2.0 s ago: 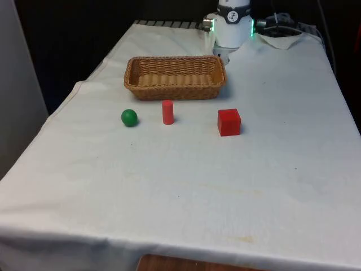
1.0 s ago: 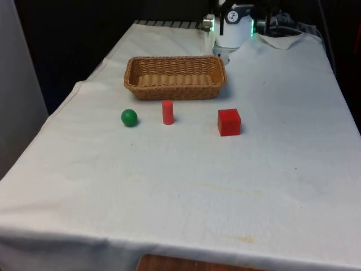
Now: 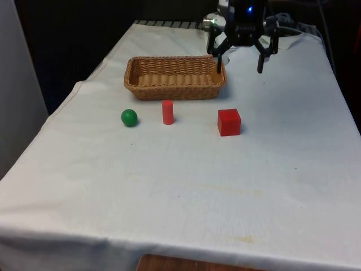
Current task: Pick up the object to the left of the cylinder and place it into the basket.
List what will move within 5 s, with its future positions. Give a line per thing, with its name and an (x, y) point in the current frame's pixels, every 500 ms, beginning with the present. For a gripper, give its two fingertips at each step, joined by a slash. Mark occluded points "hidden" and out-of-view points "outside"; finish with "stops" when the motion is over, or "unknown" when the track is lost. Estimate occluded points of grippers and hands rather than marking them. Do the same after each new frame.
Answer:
red cube: (229, 123) (229, 123) (229, 123) (229, 123) (230, 123) (235, 122) (243, 122) (247, 122) (251, 115) (254, 106) (252, 87)
black two-finger gripper: (219, 73)/(259, 72) (216, 91)/(255, 91) (207, 106)/(243, 106) (205, 117)/(239, 113) (208, 123)/(240, 113) (214, 125)/(247, 117) (224, 127)/(259, 124) (235, 128)/(266, 125) (239, 122)/(265, 119) (241, 115)/(264, 112) (239, 97)/(262, 94)

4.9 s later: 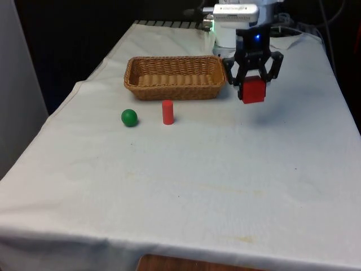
red cube: (253, 90) (245, 78) (237, 67) (227, 58) (213, 57) (198, 58) (187, 63) (179, 71) (178, 73) stops
black two-finger gripper: (240, 99)/(263, 97) (232, 88)/(255, 85) (225, 76)/(247, 73) (215, 67)/(237, 64) (201, 66)/(223, 63) (187, 67)/(208, 64) (177, 72)/(197, 69) (169, 77)/(188, 75) (166, 76)/(192, 76) (164, 76)/(194, 75) (162, 70)/(194, 69)

